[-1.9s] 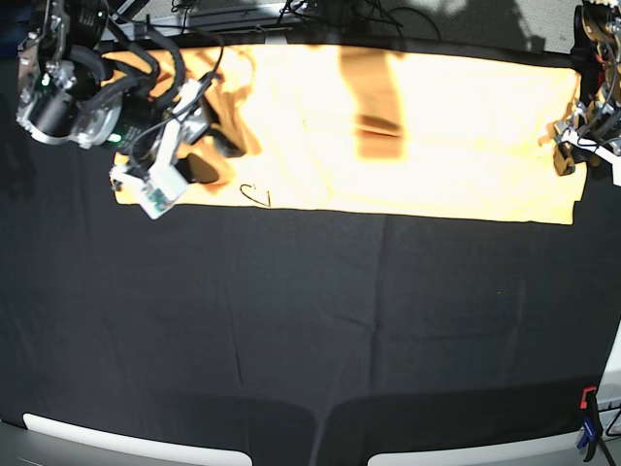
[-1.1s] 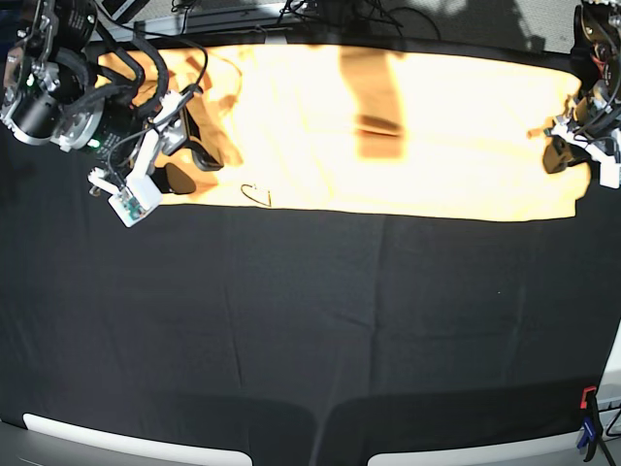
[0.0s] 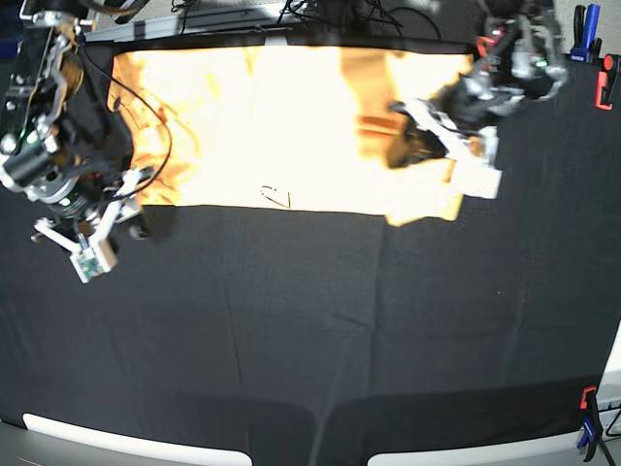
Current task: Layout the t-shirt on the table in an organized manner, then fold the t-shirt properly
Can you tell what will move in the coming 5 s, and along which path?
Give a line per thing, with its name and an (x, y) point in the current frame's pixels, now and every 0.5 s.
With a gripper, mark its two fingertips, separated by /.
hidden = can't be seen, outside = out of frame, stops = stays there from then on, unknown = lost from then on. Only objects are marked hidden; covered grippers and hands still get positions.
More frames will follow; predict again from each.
robot's left gripper: (386, 162)/(385, 162) (333, 167)/(331, 166) (263, 160)/(234, 129) (400, 192)/(368, 175) (311, 89)/(296, 60) (373, 169)/(349, 144) (307, 151)/(282, 126) (229, 218)/(203, 193) (373, 269)/(344, 253) (434, 253)/(405, 239) (434, 253)/(405, 239)
robot's right gripper: (143, 236)/(118, 250) (116, 238)/(91, 250) (116, 238)/(91, 250) (124, 240)/(99, 252) (124, 240)/(100, 252) (124, 240)/(99, 253) (123, 237)/(99, 250) (123, 236)/(98, 249) (112, 188)/(91, 197) (99, 157)/(83, 160) (138, 146)/(124, 147)

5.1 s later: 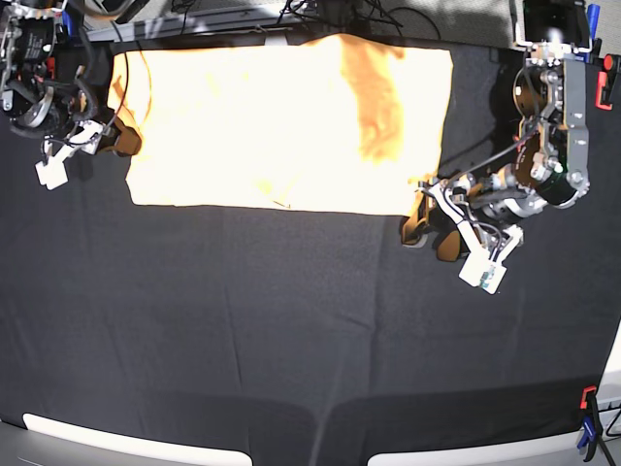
yellow t-shirt: (281, 128) (281, 128) (265, 131) (256, 140) (275, 145) (303, 145) (303, 145) (303, 145) (303, 145) (306, 152) (314, 150)
robot's left gripper: (434, 253)/(405, 239) (434, 253)/(405, 239) (434, 252)/(405, 238) (437, 215)/(408, 201) (420, 143)/(394, 128) (418, 126)/(392, 111) (418, 127)/(392, 112) (418, 127)/(392, 112) (418, 127)/(392, 112) (418, 128)/(392, 113) (422, 134)/(396, 118)
robot's right gripper: (142, 146)/(128, 147) (161, 145)/(150, 146) (165, 142)/(164, 142) (118, 175)/(117, 176) (250, 201)/(248, 202) (345, 196)/(343, 198) (401, 171)/(379, 197) (231, 196)/(205, 213) (256, 164)/(233, 179) (310, 154)/(310, 154) (395, 82)/(387, 104)

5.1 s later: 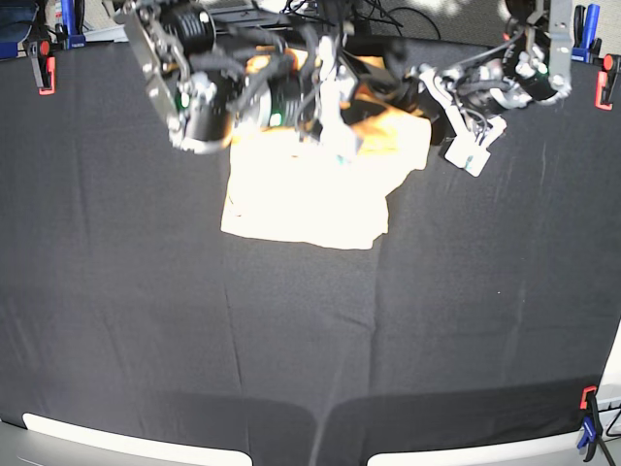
yellow t-shirt: (316, 149) (316, 149) (316, 149) (318, 149) (321, 157) (330, 170) (332, 163) stops
robot's left gripper: (434, 137)/(408, 122) (425, 110)/(425, 110) (357, 50)/(357, 50) (372, 64)/(372, 64) (381, 134)/(381, 134) (398, 206)/(398, 206) (430, 208)/(430, 208) (490, 63)/(490, 63) outside outside (428, 5)/(414, 7)
robot's right gripper: (394, 96)/(384, 121) (248, 249)/(248, 249) (261, 250)/(261, 250) (256, 224)/(256, 224) (245, 194)/(245, 194) (279, 135)/(279, 135) (198, 181)/(198, 181) (145, 50)/(145, 50) outside outside (209, 6)/(209, 6)

